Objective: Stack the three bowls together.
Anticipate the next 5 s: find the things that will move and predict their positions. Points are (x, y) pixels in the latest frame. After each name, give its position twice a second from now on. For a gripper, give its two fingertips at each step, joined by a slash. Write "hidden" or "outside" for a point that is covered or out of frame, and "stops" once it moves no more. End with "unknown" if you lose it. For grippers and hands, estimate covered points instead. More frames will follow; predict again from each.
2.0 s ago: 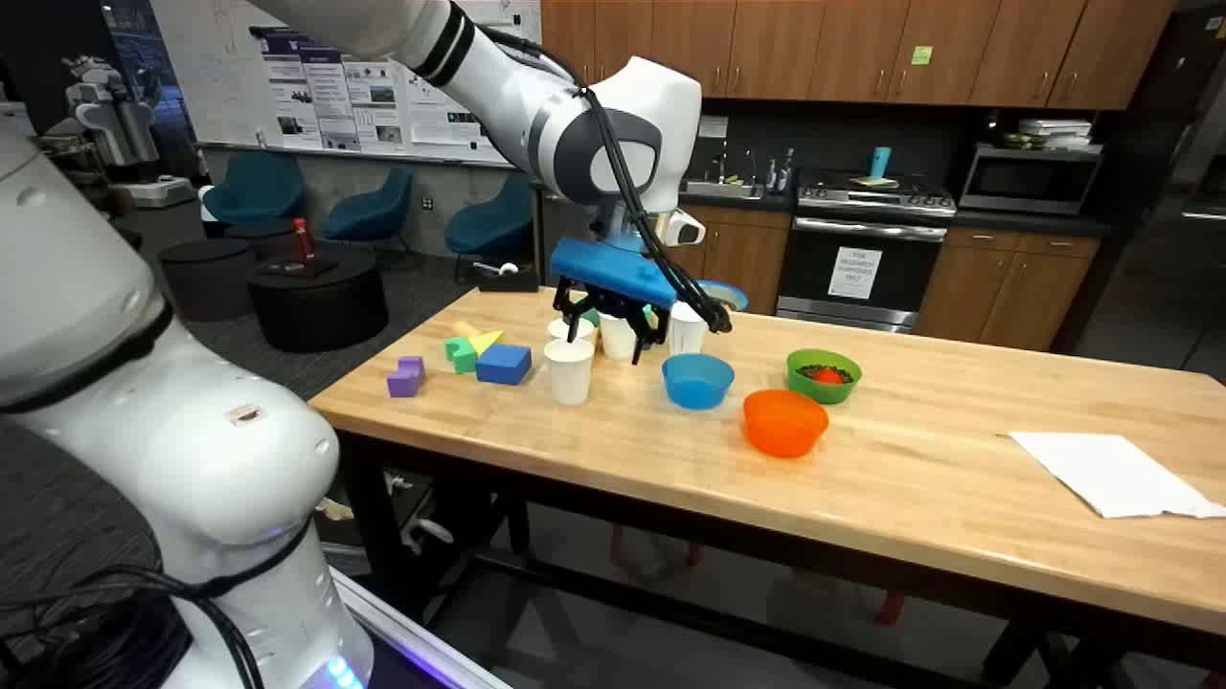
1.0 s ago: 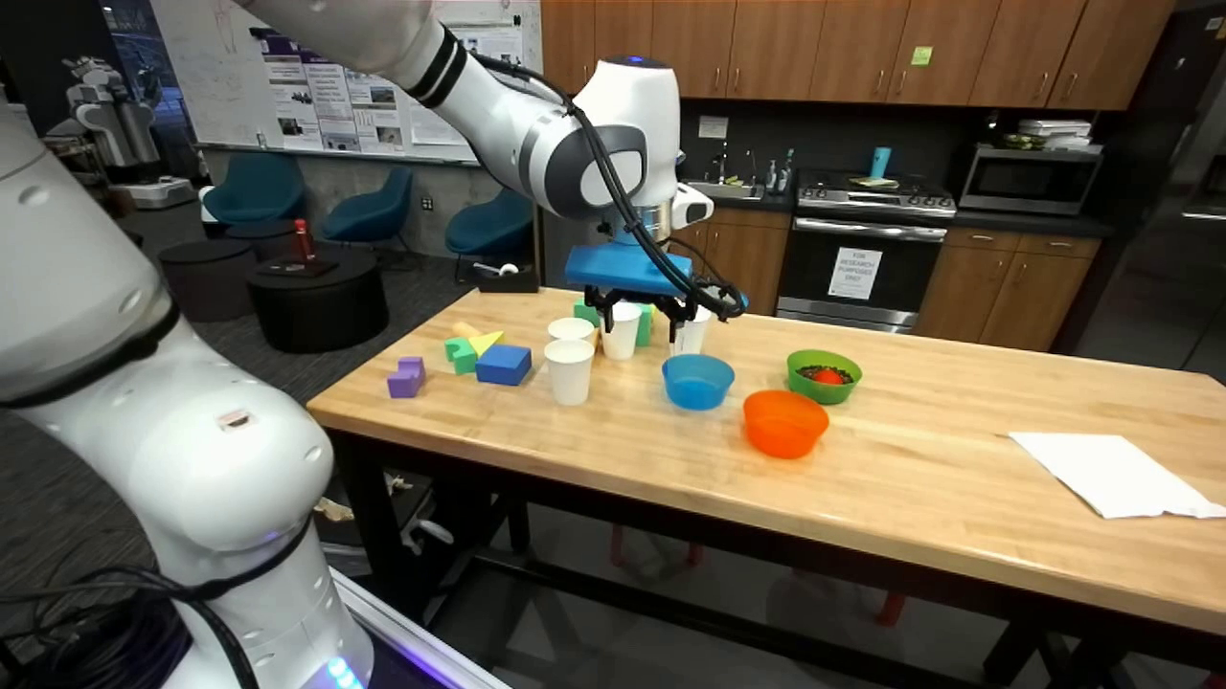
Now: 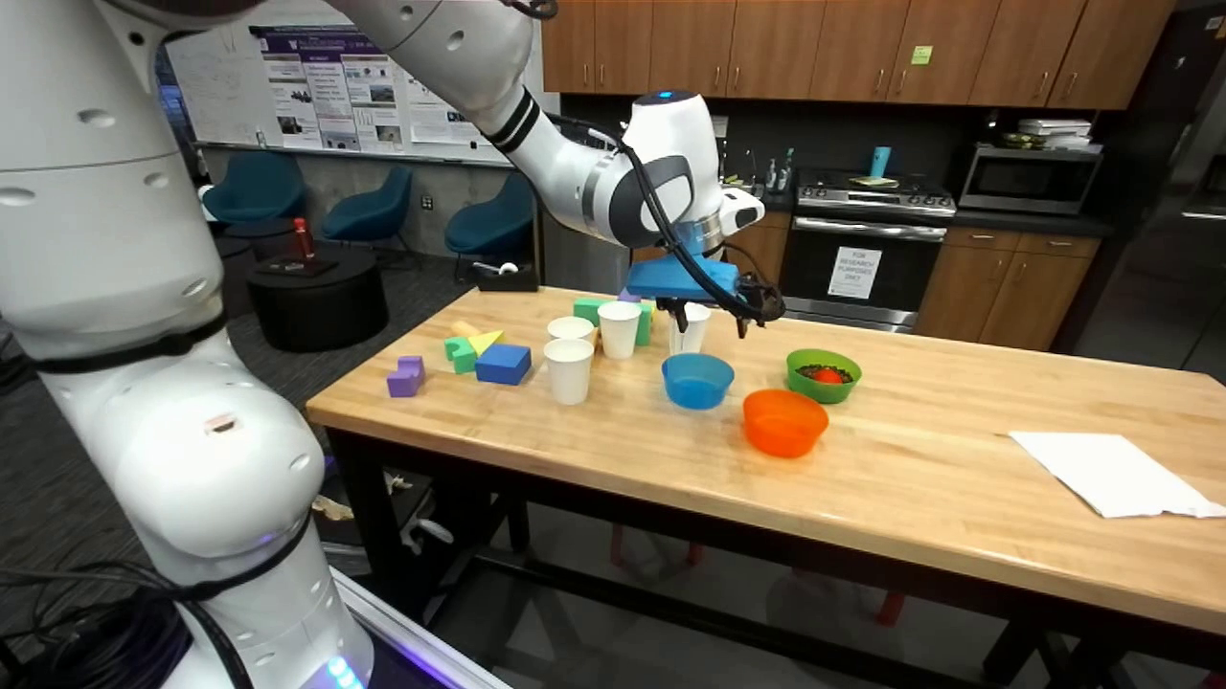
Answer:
orange bowl: (785, 423) (785, 423) (785, 423) (785, 423) (785, 423) (787, 423) (790, 424) (799, 421) (810, 411) (805, 377) (759, 333)
gripper: (741, 336)/(686, 332) (752, 349)/(696, 344) (778, 378)/(722, 370) (799, 391)/(742, 379) (790, 400)/(734, 385) (794, 409)/(738, 393) (785, 415)/(742, 402) (766, 412)/(757, 409) (774, 398)/(771, 397) (769, 371)/(767, 371) (725, 338)/(722, 339)

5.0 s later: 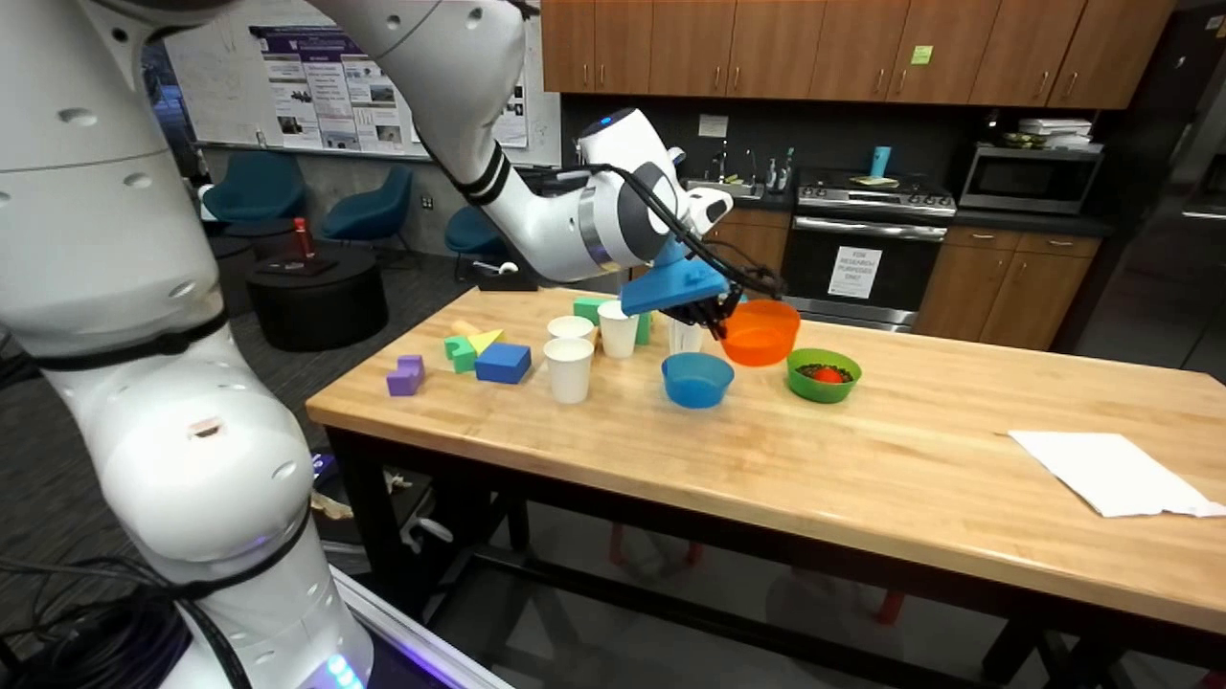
orange bowl: (759, 333) (716, 306) (696, 318) (688, 332) (692, 339) (695, 348) (699, 356) (701, 368) (701, 371) (714, 381) (725, 389)
blue bowl: (697, 381) (697, 381) (697, 381) (697, 381) (697, 381) (697, 381) (697, 381) (697, 381) (699, 383) (711, 390) (722, 396)
gripper: (725, 338)/(722, 339) (682, 314)/(680, 315) (664, 328)/(661, 329) (655, 342)/(653, 343) (658, 344)/(656, 345) (662, 351)/(660, 352) (666, 358)/(664, 358) (668, 368)/(666, 368) (669, 372)/(667, 372) (678, 377)/(676, 377) (696, 385)/(690, 386)

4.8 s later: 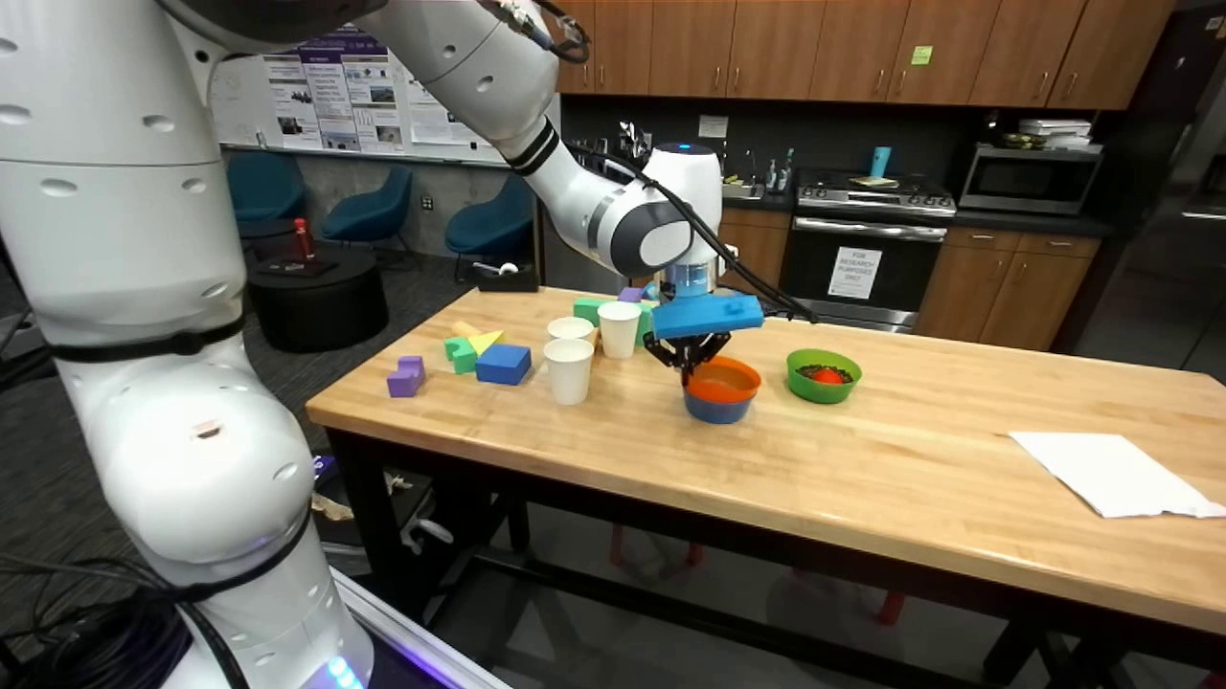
gripper: (688, 384)/(685, 384) (707, 384)/(685, 386) (728, 363)/(679, 372) (751, 329)/(694, 336) (774, 340)/(720, 336) (773, 358)/(724, 348) (769, 347)/(717, 340) (754, 327)/(700, 326) (761, 327)/(706, 329) (755, 333)/(702, 336) (770, 332)/(717, 329)

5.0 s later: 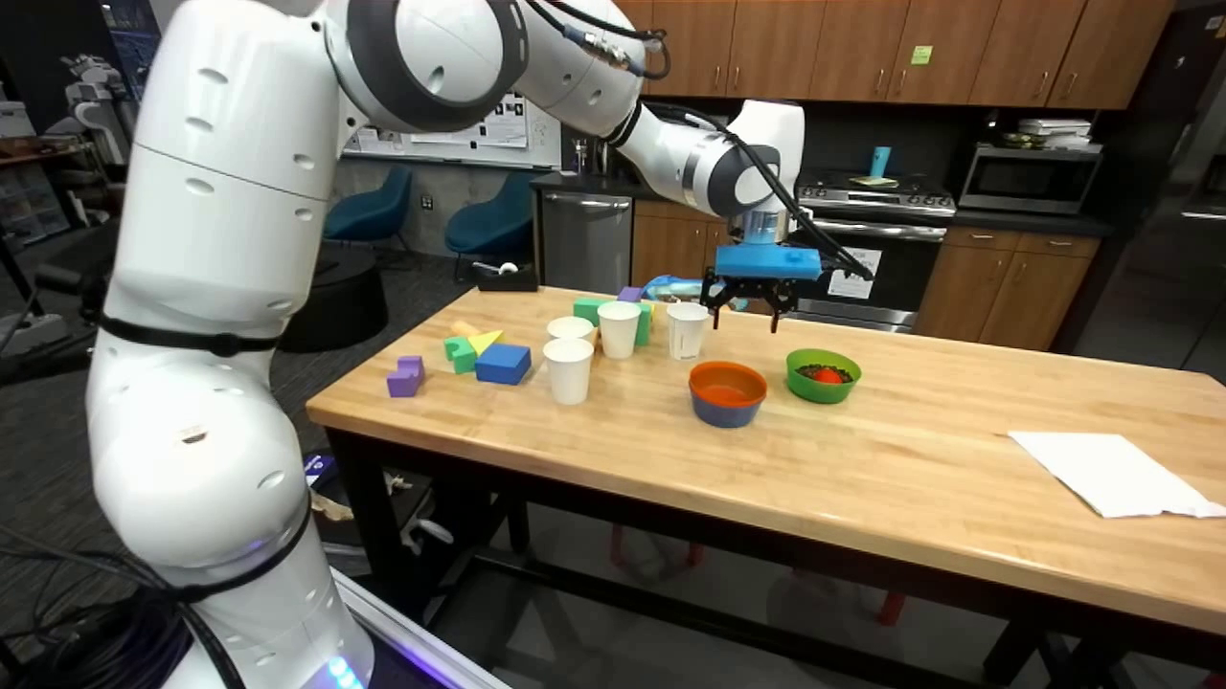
green bowl: (824, 375) (824, 375) (824, 375) (824, 375) (824, 375) (821, 375) (817, 375) (817, 371) (823, 367) (836, 361) (854, 341)
red toy fruit: (828, 377) (828, 377) (828, 377) (828, 377) (828, 377) (825, 377) (821, 376) (821, 371) (827, 367) (839, 362) (856, 344)
gripper: (770, 332)/(717, 329) (790, 352)/(738, 345) (797, 357)/(746, 349) (799, 365)/(748, 355) (802, 372)/(751, 362) (793, 381)/(756, 372) (782, 376)/(773, 373) (785, 362)/(782, 361) (787, 358)/(784, 358) (805, 351)/(802, 350) (824, 335)/(822, 335)

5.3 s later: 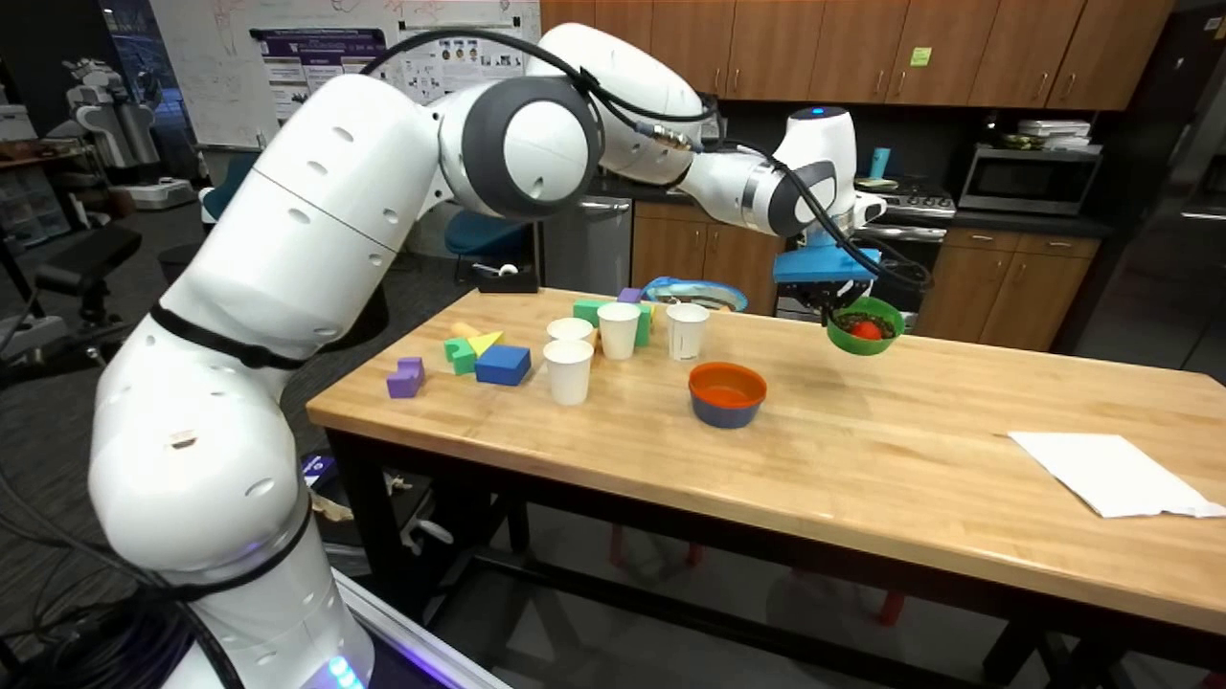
green bowl: (864, 325) (858, 315) (836, 318) (808, 320) (778, 323) (761, 334) (747, 346) (733, 358) stops
red toy fruit: (866, 331) (858, 320) (836, 323) (810, 323) (782, 323) (766, 334) (752, 346) (739, 358) stops
gripper: (830, 323)/(827, 323) (821, 315)/(818, 315) (799, 324)/(796, 325) (769, 329)/(766, 330) (739, 332)/(736, 333) (717, 350)/(714, 351) (706, 361)/(703, 362) (700, 368)/(697, 369) (693, 367)/(691, 368) stops

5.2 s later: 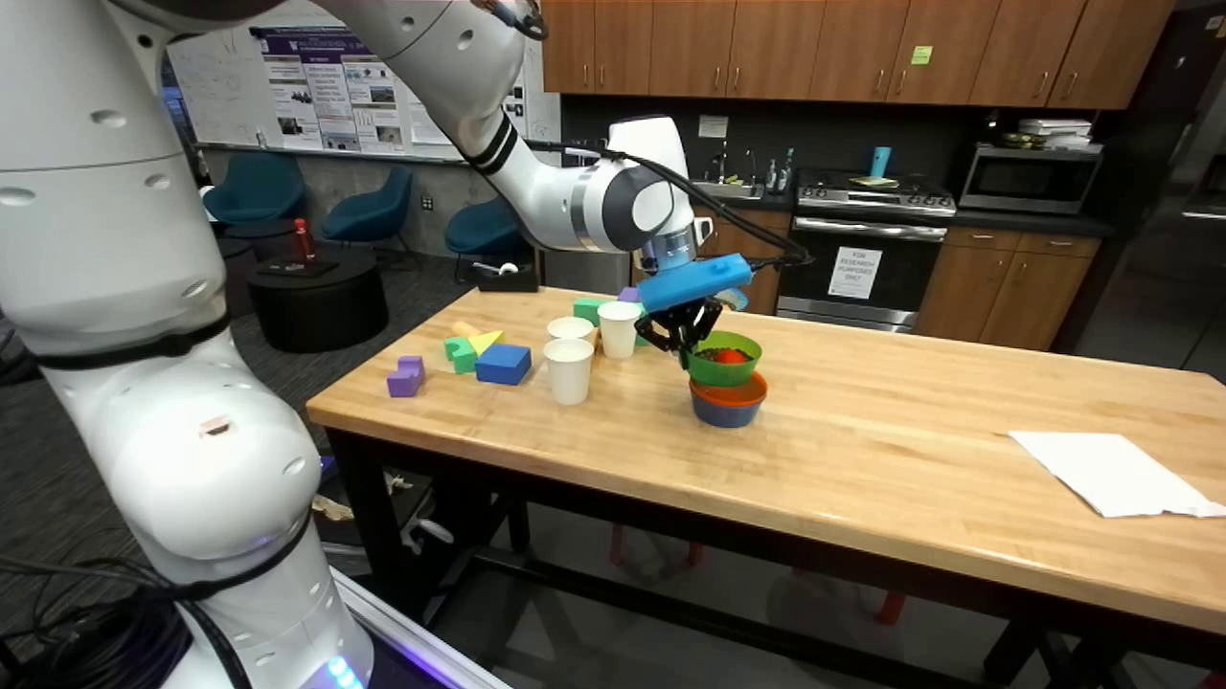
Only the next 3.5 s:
red toy fruit: (730, 358) (733, 369) (730, 385) stops
gripper: (689, 367)/(686, 368) (692, 370)/(688, 371) (710, 364)/(677, 372) (722, 354)/(666, 367) (728, 327)/(672, 341) (749, 293)/(688, 297) (760, 297)/(698, 297) unknown

